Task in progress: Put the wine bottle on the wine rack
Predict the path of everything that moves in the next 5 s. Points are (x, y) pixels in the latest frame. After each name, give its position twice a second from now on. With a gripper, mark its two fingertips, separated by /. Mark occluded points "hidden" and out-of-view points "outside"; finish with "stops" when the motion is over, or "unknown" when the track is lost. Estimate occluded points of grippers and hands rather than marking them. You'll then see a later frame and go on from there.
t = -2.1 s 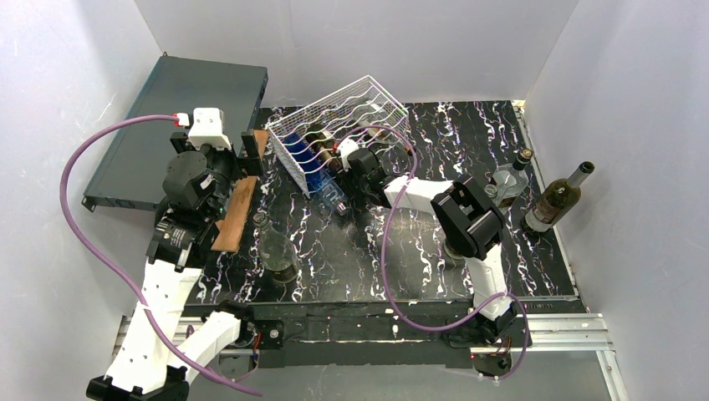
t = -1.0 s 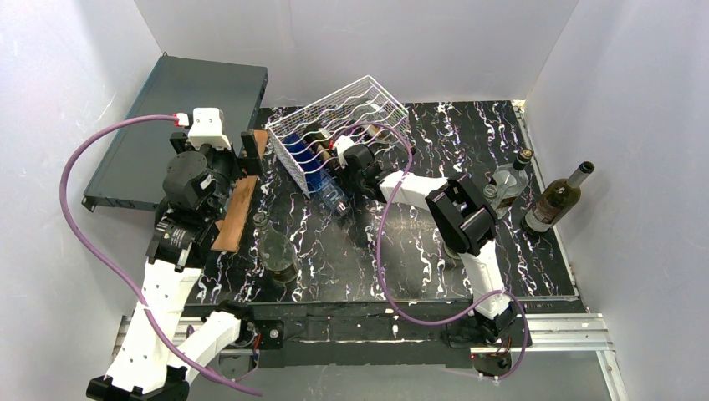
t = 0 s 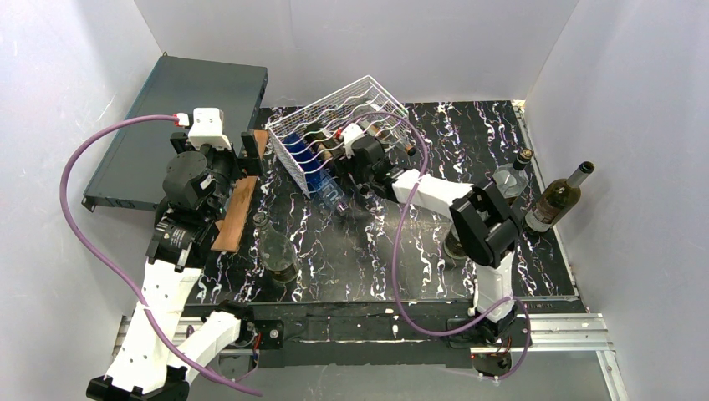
clear glass bottle with pale label: (466, 229) (466, 229) (466, 229) (466, 229) (466, 229) (458, 224) (442, 213) (426, 202) (407, 187) stops
robot's right gripper: (345, 173)/(365, 161) (363, 159)/(390, 146) (430, 150)/(471, 144) (459, 188)/(502, 187) (458, 194)/(498, 195) (461, 196)/(495, 198) (470, 192)/(490, 194) (459, 185)/(475, 184) (412, 153)/(427, 151) (402, 134)/(416, 133) (410, 142)/(424, 141)

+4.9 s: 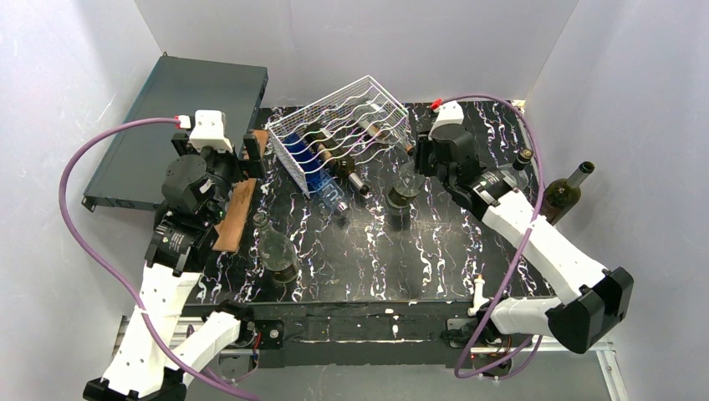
clear glass bottle with pale label: (407, 185) (402, 187) (397, 190) (393, 192) (391, 193) (390, 192) (389, 192) (389, 192) (389, 190) (388, 189) (384, 185)
robot's right gripper: (415, 154)/(429, 153) (421, 182)/(435, 180) (420, 228)/(433, 226) (412, 247)/(424, 245) (409, 256)/(421, 254) (408, 257)/(420, 255) (400, 256)/(425, 251) (397, 248)/(425, 242) (393, 238)/(420, 232) (396, 231)/(411, 227) (395, 225)/(410, 220)

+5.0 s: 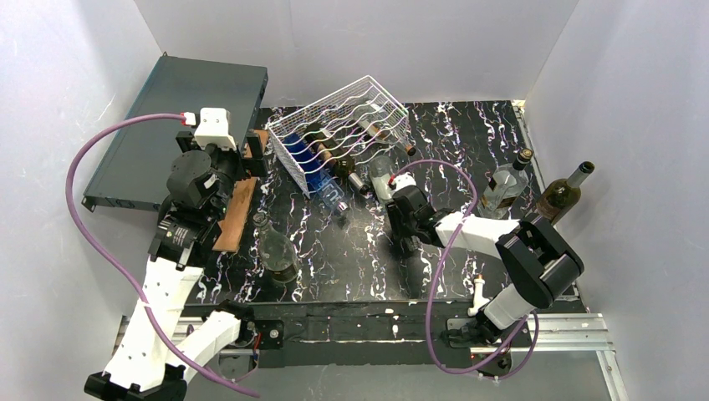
clear glass bottle with pale label: (384, 185) (383, 183) (383, 182) (382, 182) (379, 174) (373, 168) (366, 162) (362, 156) (357, 150) (353, 144) (350, 141)
robot's right gripper: (395, 227)/(410, 222) (395, 222)/(410, 217) (396, 220)/(411, 215) (395, 220)/(409, 214) (393, 209)/(407, 203) (387, 204)/(400, 198) (379, 192)/(392, 185) (374, 180)/(386, 173) (369, 173)/(381, 166) (366, 168)/(377, 161) (365, 168)/(377, 160)

